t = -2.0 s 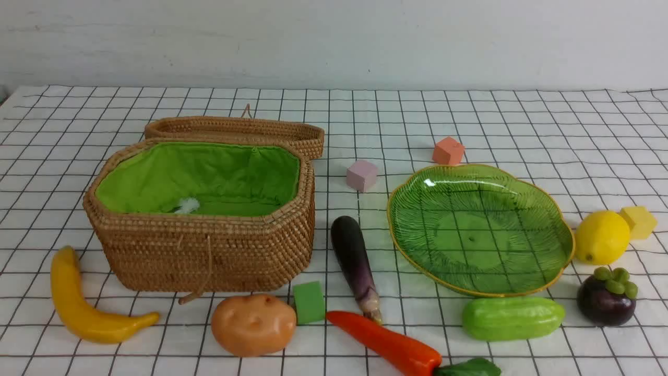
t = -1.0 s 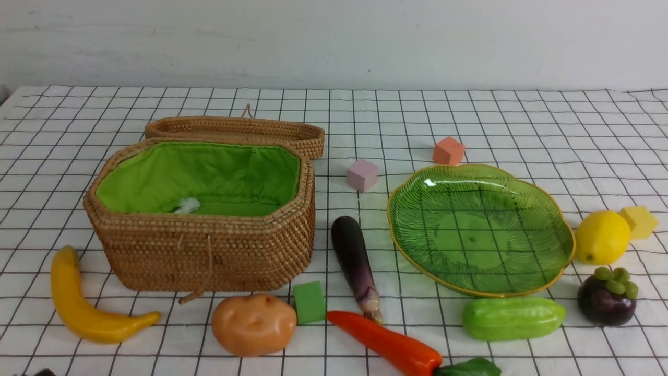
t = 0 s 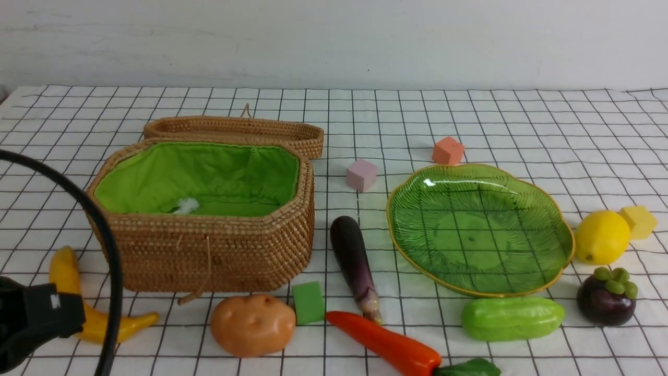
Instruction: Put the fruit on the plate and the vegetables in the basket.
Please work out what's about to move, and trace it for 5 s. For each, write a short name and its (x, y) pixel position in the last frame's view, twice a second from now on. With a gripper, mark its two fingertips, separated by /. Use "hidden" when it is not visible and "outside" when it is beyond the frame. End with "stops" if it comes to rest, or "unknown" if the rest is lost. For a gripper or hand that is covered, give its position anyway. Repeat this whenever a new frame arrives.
yellow banana: (88, 311) (88, 311) (88, 311) (88, 311) (88, 311) (77, 317) (129, 215) (196, 140) (319, 172) (443, 205) (465, 212)
robot's left gripper: (75, 314)/(75, 314) (82, 322)/(82, 322) (22, 286)/(22, 286) (51, 295)/(60, 290) (41, 308)/(87, 284) (57, 323)/(87, 308) outside/(24, 279) (254, 107)/(280, 124) (437, 159)/(455, 174) (459, 180)/(480, 202) (417, 141)/(438, 153)

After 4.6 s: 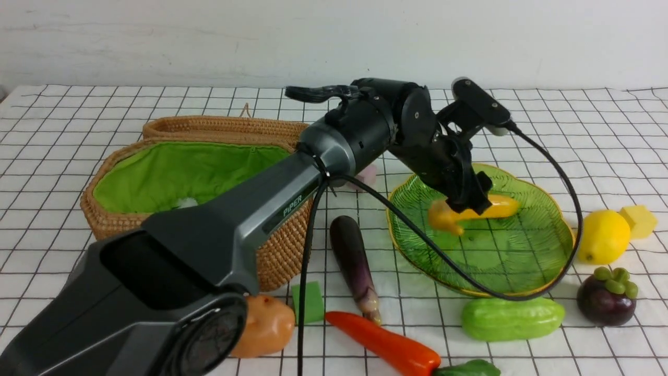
brown potato: (254, 325) (254, 325) (254, 325) (254, 325) (255, 326) (256, 348) (248, 359) (204, 225) (176, 155) (179, 182) (205, 202)
robot's left gripper: (457, 176)/(482, 202) (401, 102)/(407, 105) (208, 327)/(208, 327) (249, 291)/(265, 350) (263, 300)/(273, 354) (270, 325)/outside (266, 340)/outside (231, 221)/(260, 277) (191, 140)/(217, 185) (169, 120)/(200, 173) (204, 162)/(212, 164)

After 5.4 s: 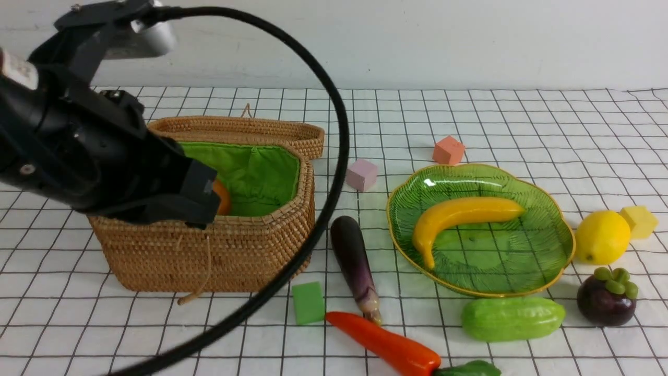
orange carrot with green leaves: (405, 350) (405, 350) (405, 350) (405, 350) (405, 356) (405, 361) (245, 106) (212, 191) hidden hidden hidden
robot's left gripper: (209, 213)/(209, 213) (230, 330)/(230, 330) (171, 290)/(171, 290) (143, 296)/(143, 296) (149, 270)/(149, 270) (137, 276)/(137, 276) (38, 178)/(38, 178) (35, 175)/(35, 175) (75, 204)/(75, 204) (104, 244)/(104, 244) (102, 250)/(102, 250)
robot's right gripper: outside (578, 331)/(600, 313) (492, 313)/(509, 305) (395, 336)/(417, 317) (377, 374)/(404, 340) outside/(414, 368) (232, 127)/(254, 104) (188, 143)/(217, 102) (347, 141)/(365, 131) (351, 273)/(380, 260) (341, 284)/(367, 273)

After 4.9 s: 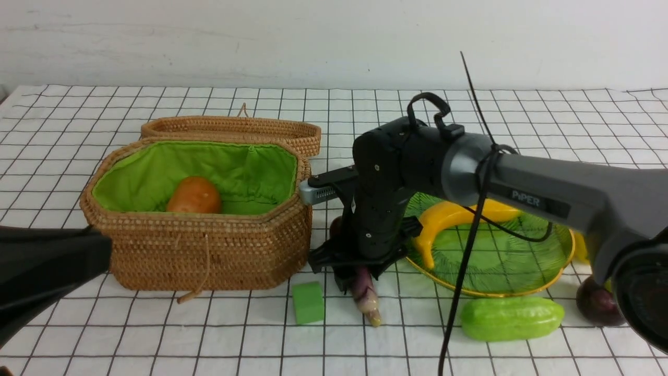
purple eggplant: (355, 265) (353, 266) (345, 149) (246, 184) (209, 200) stops
green cucumber: (512, 319) (512, 319) (512, 319) (512, 319) (512, 319) (512, 319) (512, 319) (531, 349) (534, 359) (495, 300) (320, 160)
robot's left gripper: (102, 250)/(102, 250) (102, 251)/(102, 251) (78, 226)/(78, 226) (50, 212)/(50, 212) (81, 236)/(81, 236) (174, 338)/(174, 338) (175, 368)/(175, 368) outside outside (141, 333)/(141, 333) (61, 231)/(61, 231)
robot's right gripper: (341, 286)/(371, 273) (343, 286)/(367, 276) (329, 169)/(355, 156) (208, 129)/(228, 104) (297, 115)/(324, 87) (545, 210)/(547, 209) (514, 348)/(519, 291) (513, 365)/(514, 320) outside/(514, 343) (484, 332)/(500, 297) (205, 125)/(233, 92)

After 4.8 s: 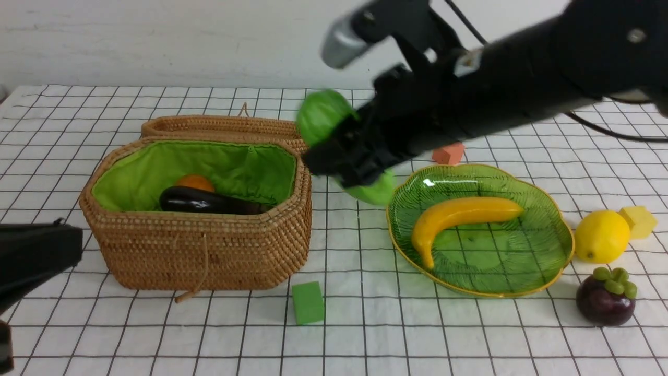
green cucumber: (345, 146) (282, 180) (231, 208) stops
dark purple mangosteen: (607, 299) (607, 299) (607, 299) (607, 299) (607, 299) (609, 295) (601, 277) (525, 255) (478, 238) (476, 232) (475, 232)
robot's left gripper: (72, 242)/(72, 242) (56, 240)/(56, 240) (125, 296)/(126, 296) outside outside outside (211, 360)/(211, 362) (214, 296)/(214, 298) (214, 300)/(215, 302) (215, 297)/(215, 297) (215, 307)/(215, 307)
robot's right gripper: (304, 158)/(332, 126) (193, 164)/(227, 120) (362, 155)/(377, 143) (621, 279)/(631, 278) (583, 283)/(644, 289) (571, 292)/(620, 297) (549, 239)/(598, 245) (474, 234)/(522, 234) (555, 196)/(595, 206) (586, 203)/(637, 220) (575, 224)/(623, 240)

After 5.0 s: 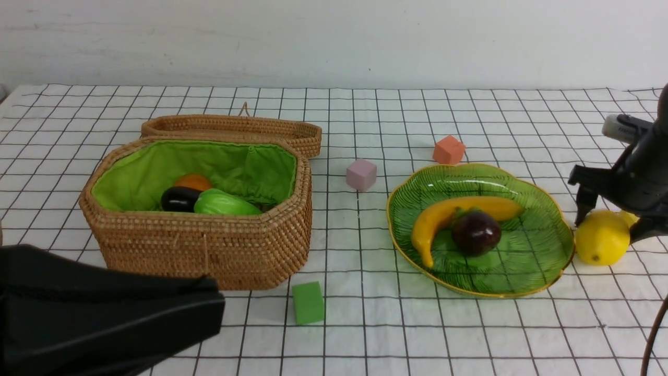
dark purple mangosteen: (475, 232) (475, 232) (476, 232) (473, 232) (465, 233) (458, 234) stops
yellow lemon: (602, 238) (577, 240) (552, 241) (534, 241) (529, 237) (524, 232) stops
robot's left gripper: (215, 307)/(215, 307) (215, 309)/(215, 310) (215, 313)/(215, 314) (214, 320)/(214, 321) (116, 305)/(116, 305) outside outside outside outside outside (36, 366)/(36, 366)
robot's right gripper: (575, 220)/(624, 236) (584, 238)/(631, 249) (533, 198)/(580, 207) (514, 188)/(567, 195) outside outside outside outside outside stops

